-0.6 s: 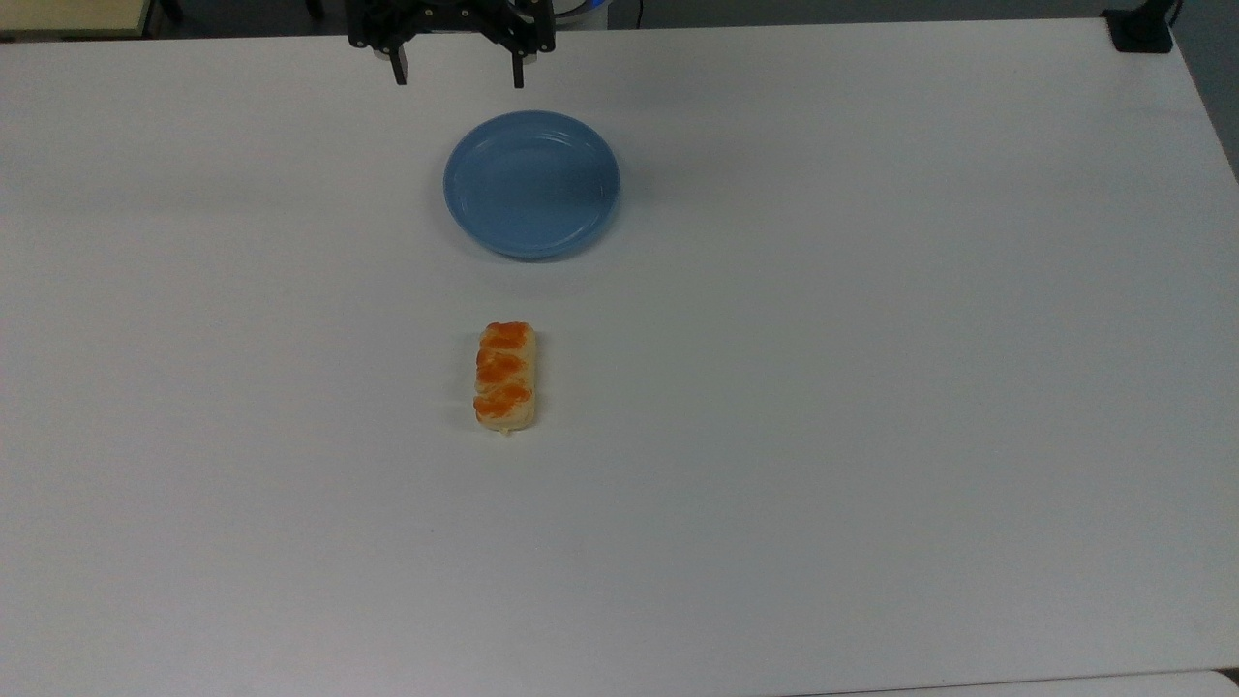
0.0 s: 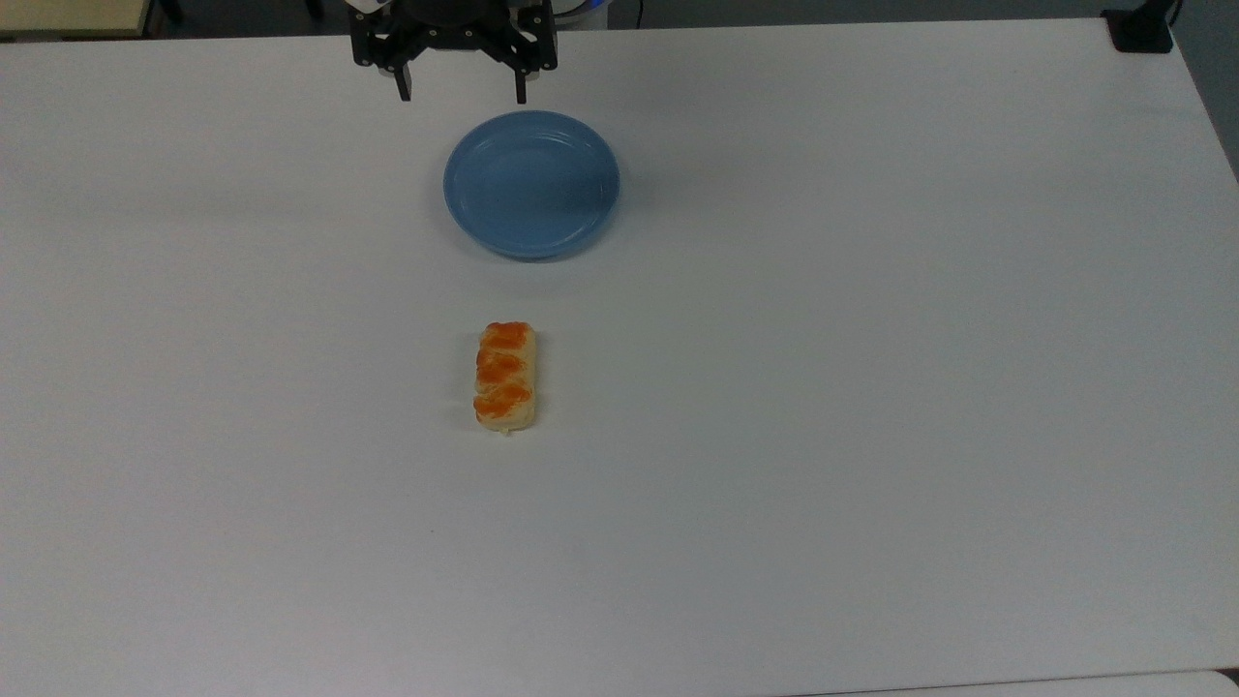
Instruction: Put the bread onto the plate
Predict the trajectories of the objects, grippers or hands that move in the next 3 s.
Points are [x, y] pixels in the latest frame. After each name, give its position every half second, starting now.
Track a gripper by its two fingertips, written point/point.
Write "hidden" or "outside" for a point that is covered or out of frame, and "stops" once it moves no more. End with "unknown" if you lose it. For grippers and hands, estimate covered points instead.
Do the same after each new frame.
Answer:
golden bread loaf: [505, 376] [505, 376] [505, 376] [505, 376] [502, 363] [504, 251] [511, 174]
gripper: [412, 93]/[516, 95] [427, 184]/[530, 194] [480, 344]/[574, 352] [482, 369]/[566, 371] [484, 372]/[526, 370] [479, 229]/[509, 225] [517, 154]/[545, 146]

